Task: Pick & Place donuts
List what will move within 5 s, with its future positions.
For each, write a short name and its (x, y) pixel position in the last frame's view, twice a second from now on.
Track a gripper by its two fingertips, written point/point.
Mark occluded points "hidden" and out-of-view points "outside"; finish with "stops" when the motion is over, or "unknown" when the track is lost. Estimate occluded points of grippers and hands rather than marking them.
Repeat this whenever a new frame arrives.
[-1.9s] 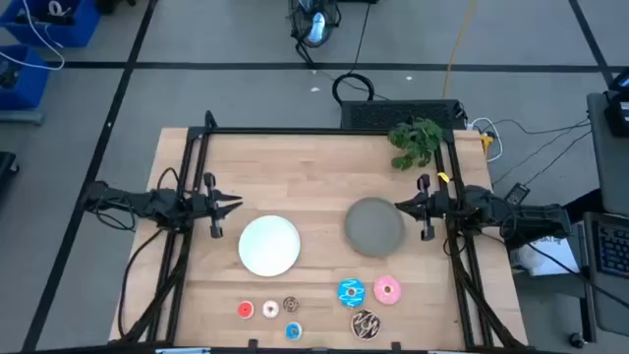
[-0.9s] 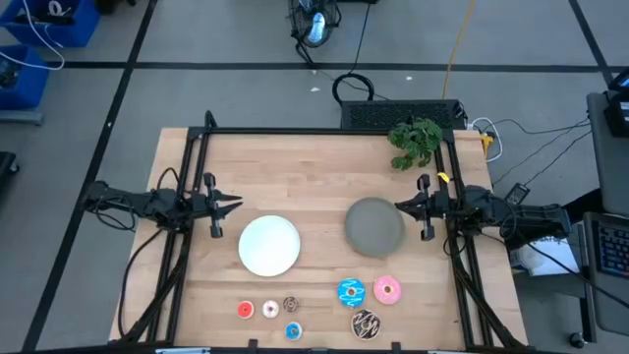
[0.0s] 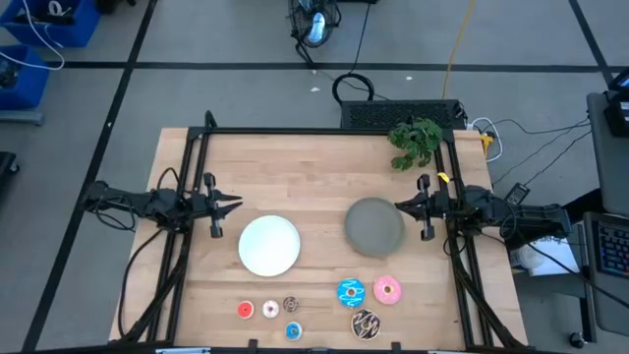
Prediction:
robot's left gripper: (243, 198)/(243, 202) (243, 198)/(243, 202) (243, 198)/(243, 202) (243, 198)/(243, 202) (243, 198)/(243, 202) (243, 198)/(243, 202) (242, 200)/(243, 204) (237, 213)/(236, 217) (242, 200)/(241, 205) (251, 253)/(250, 257) (253, 297)/(253, 302)

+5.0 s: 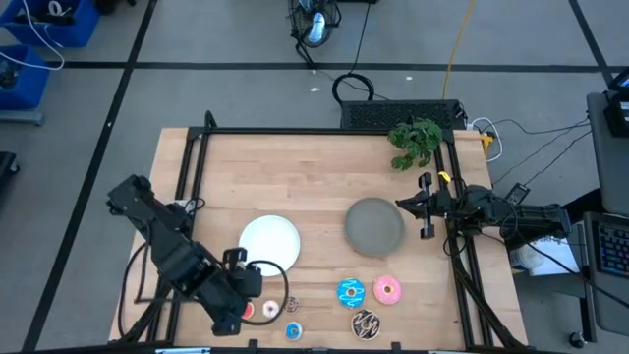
robot's left gripper: (253, 297)/(253, 302) (250, 299)/(249, 304) (243, 295)/(245, 307) (241, 302)/(242, 327) (242, 303)/(241, 326) (246, 301)/(243, 325) (249, 300)/(247, 325) (251, 300)/(249, 324) (249, 301)/(247, 325) stops

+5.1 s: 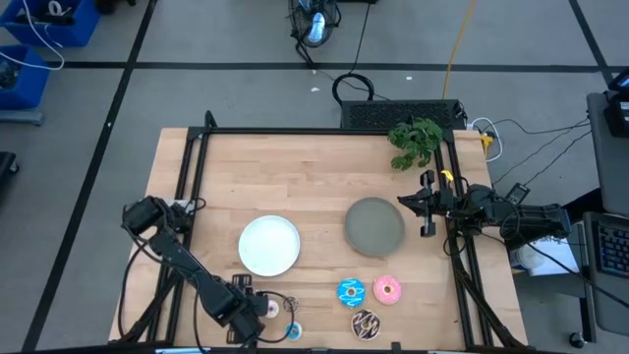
small red donut: hidden hidden hidden (223, 266) (226, 261) hidden hidden hidden (265, 225) hidden hidden
robot's left gripper: (248, 305)/(247, 321) (238, 295)/(239, 313) (220, 265)/(224, 281) (222, 262)/(225, 278) (227, 256)/(230, 272) (238, 242)/(241, 258) (256, 219)/(258, 234) (261, 216)/(264, 231) (263, 218)/(266, 233) (270, 223)/(271, 238) (282, 226)/(282, 240)

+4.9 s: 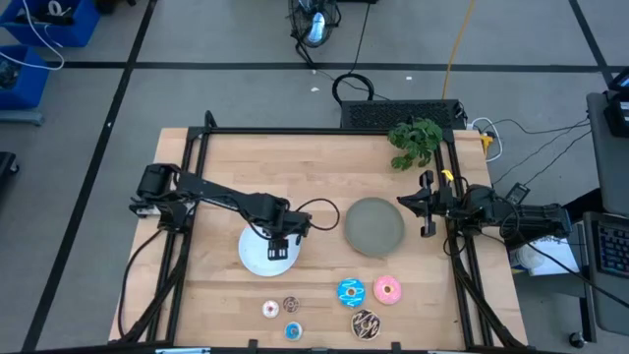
robot's left gripper: (282, 226)/(283, 241) (284, 229)/(283, 243) (282, 231)/(281, 245) (283, 232)/(281, 248) (287, 226)/(282, 249) (270, 237)/(267, 249) (264, 255)/(264, 255) (271, 266)/(271, 266) (273, 290)/(273, 290) (282, 297)/(282, 301) (277, 302)/(273, 324)

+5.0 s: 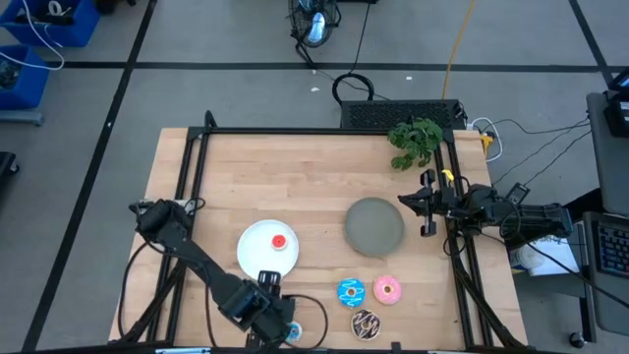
robot's left gripper: (277, 302)/(273, 324) (277, 304)/(270, 327) (276, 301)/(269, 324) (273, 299)/(266, 321) (278, 300)/(270, 322) (274, 305)/(270, 317) (268, 295)/(265, 308) (238, 251)/(239, 267) (237, 248)/(240, 264) (240, 244)/(242, 259) (259, 226)/(260, 240)

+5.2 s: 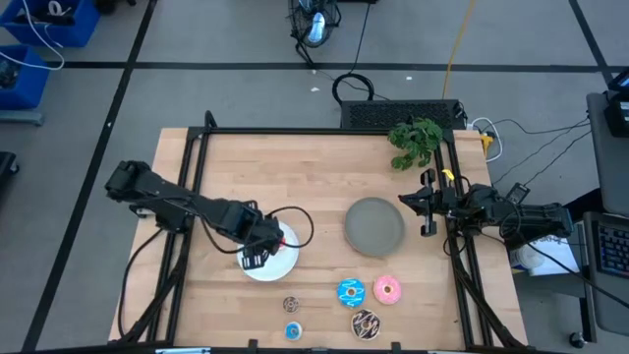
robot's left gripper: (258, 231)/(260, 245) (257, 240)/(259, 253) (260, 240)/(262, 252) (256, 241)/(259, 253) (256, 241)/(259, 254) (256, 237)/(259, 257) (258, 235)/(261, 256) (260, 249)/(261, 255) (267, 261)/(267, 262) (282, 288)/(282, 288) (308, 292)/(307, 293)

